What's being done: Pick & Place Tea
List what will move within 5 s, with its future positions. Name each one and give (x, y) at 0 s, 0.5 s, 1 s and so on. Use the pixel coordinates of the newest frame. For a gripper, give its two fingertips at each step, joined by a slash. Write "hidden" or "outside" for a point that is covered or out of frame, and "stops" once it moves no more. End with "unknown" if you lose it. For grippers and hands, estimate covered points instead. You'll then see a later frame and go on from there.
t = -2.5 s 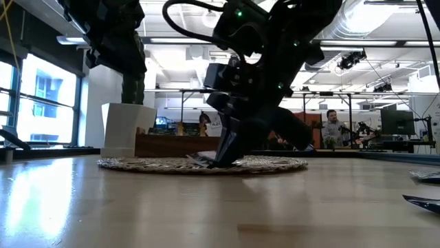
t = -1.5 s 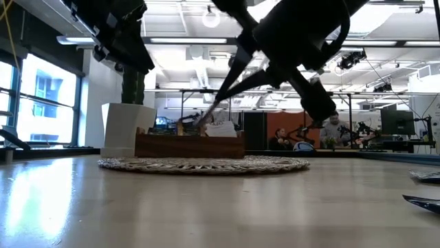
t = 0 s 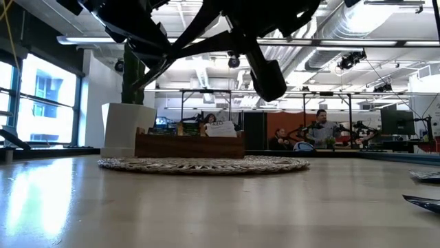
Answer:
dark tea packet with barcode: (151, 74) (148, 77) (144, 79) (135, 70) (131, 63) (132, 66) (160, 81) (141, 62) (151, 105) (153, 115) (157, 124)
robot's left gripper: (175, 57)/(165, 44) (171, 58)/(161, 43) (170, 77)/(161, 64) (162, 70)/(148, 54) (151, 58)/(135, 37) (139, 47)/(137, 44) (165, 78)/(165, 78) (148, 59)/(148, 59) (156, 101)/(156, 101) (158, 113)/(158, 113) (160, 117)/(162, 116)
robot's right gripper: (168, 56)/(168, 56) (162, 48)/(162, 48) (162, 53)/(162, 53) (159, 45)/(159, 45) (159, 44)/(159, 44) (161, 48)/(159, 44) (192, 46)/(190, 38) (215, 70)/(215, 65) (208, 98)/(208, 96) (207, 106)/(207, 105) (206, 106)/(206, 105)

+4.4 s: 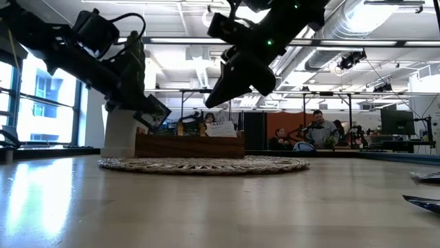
dark tea packet with barcode: (152, 113) (157, 122) (159, 133) (159, 138) stops
robot's left gripper: (156, 110)/(156, 110) (160, 118)/(161, 117) (160, 117)/(163, 115) (161, 92)/(162, 91) (150, 54)/(150, 54) (157, 49)/(157, 49) (163, 29)/(163, 29) (166, 2)/(166, 2) (166, 4)/(166, 4) (166, 7)/(166, 7) (166, 11)/(166, 11)
robot's right gripper: (208, 106)/(208, 106) (206, 106)/(206, 105) (206, 106)/(206, 105) (197, 95)/(197, 95) (182, 77)/(182, 76) (217, 80)/(217, 80) (317, 138)/(306, 137) (384, 96)/(373, 98) outside/(439, 152) outside/(439, 178) (426, 151)/(413, 154)

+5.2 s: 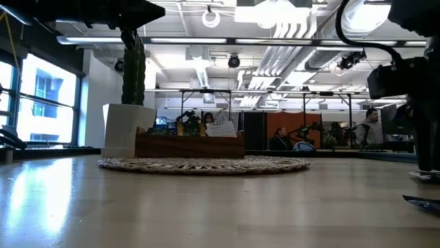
dark foil tea packet: (433, 177) (437, 178) (434, 179) (432, 179) (431, 179) (431, 179) (431, 179) (423, 178) (323, 115) (199, 80) (156, 121)
robot's left gripper: (166, 11)/(166, 11) (166, 11)/(166, 11) (166, 15)/(166, 15) (166, 20)/(166, 20) (176, 46)/(176, 46) (190, 44)/(190, 44) (188, 42)/(188, 42) (188, 42)/(188, 42) (184, 22)/(184, 22) (179, 2)/(179, 2) outside
robot's right gripper: outside/(428, 171) outside outside/(439, 186) (436, 178)/(434, 178) (410, 95)/(410, 95) outside/(432, 137) outside/(427, 178) outside/(425, 190) (312, 100)/(311, 99) (201, 77)/(201, 76) (157, 116)/(157, 116)

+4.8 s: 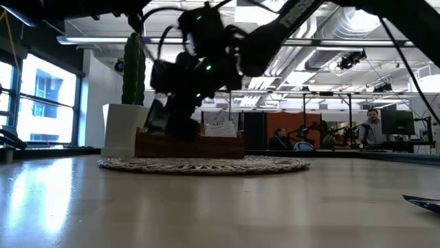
dark foil tea packet: (157, 117) (154, 126) (151, 135) stops
robot's left gripper: outside (168, 3)/(168, 3) (168, 3)/(168, 3) (169, 34)/(169, 34) (162, 58)/(162, 58) stops
robot's right gripper: (168, 107)/(168, 106) (158, 123)/(158, 122) (161, 123)/(162, 115) (162, 92)/(165, 82) (228, 67)/(227, 64) outside outside outside outside outside outside

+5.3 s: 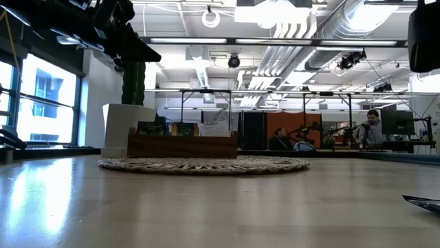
dark foil tea packet: (437, 205) (432, 203) (383, 200) (292, 185) (207, 155) (201, 150) (198, 144) (194, 135) (175, 95) (155, 55) (131, 45)
robot's left gripper: (162, 58)/(162, 58) (162, 58)/(162, 58) (162, 58)/(162, 58) (163, 54)/(163, 54) (162, 55)/(162, 55) (176, 97)/(174, 91) (187, 135)/(184, 124) (209, 144)/(205, 135) (201, 148)/(200, 147) (175, 64)/(175, 64) (133, 32)/(133, 32)
robot's right gripper: outside outside (419, 182)/(419, 183) (284, 145)/(284, 145) (227, 135)/(227, 135) (219, 128)/(219, 128) (208, 114)/(208, 114) (208, 114)/(208, 114) (203, 104)/(203, 104) (218, 21)/(218, 21) (200, 12)/(201, 14)

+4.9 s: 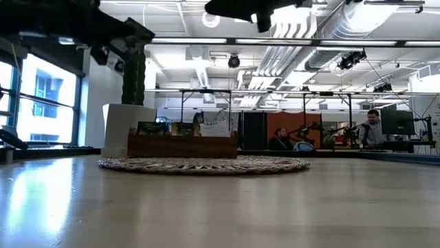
dark foil tea packet: (131, 39) (133, 47) (135, 50) (136, 59) (139, 70) (146, 83) (153, 97) (152, 111) (148, 121) (153, 125) (152, 134)
robot's left gripper: (137, 31)/(137, 31) (137, 35)/(137, 35) (138, 35)/(138, 35) (139, 36)/(139, 36) (139, 63)/(140, 57) (135, 69)/(138, 64) stops
robot's right gripper: (207, 11)/(207, 11) (163, 39)/(170, 49) (142, 33)/(149, 42) (147, 41)/(148, 42) (158, 73)/(158, 73) (174, 96)/(174, 96) (168, 100)/(168, 100) (162, 90)/(162, 90) (161, 118)/(161, 118) (162, 116)/(162, 116) (162, 111)/(165, 111)

